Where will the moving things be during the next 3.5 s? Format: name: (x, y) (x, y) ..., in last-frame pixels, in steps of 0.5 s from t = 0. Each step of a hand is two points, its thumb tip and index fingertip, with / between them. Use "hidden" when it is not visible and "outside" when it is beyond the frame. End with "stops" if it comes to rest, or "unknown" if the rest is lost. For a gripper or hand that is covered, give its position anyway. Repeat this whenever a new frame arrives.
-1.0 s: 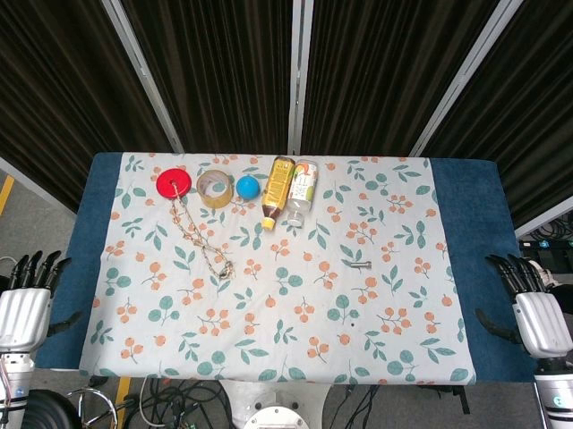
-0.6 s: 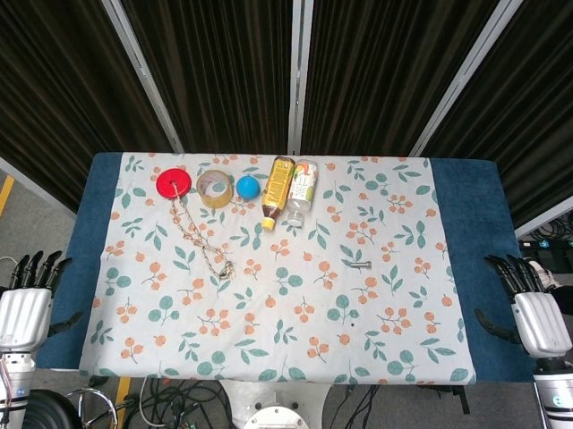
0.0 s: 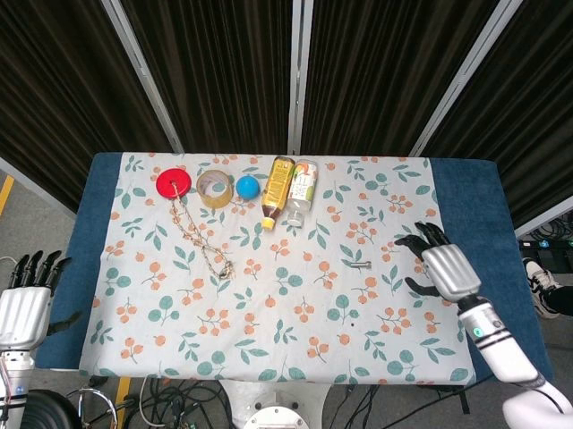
right robot hand: (406, 279)/(395, 242) (363, 266)/(354, 247) (356, 268)/(351, 257) (355, 269)/(350, 262) (357, 268)/(354, 264) (362, 269)/(359, 265) stops

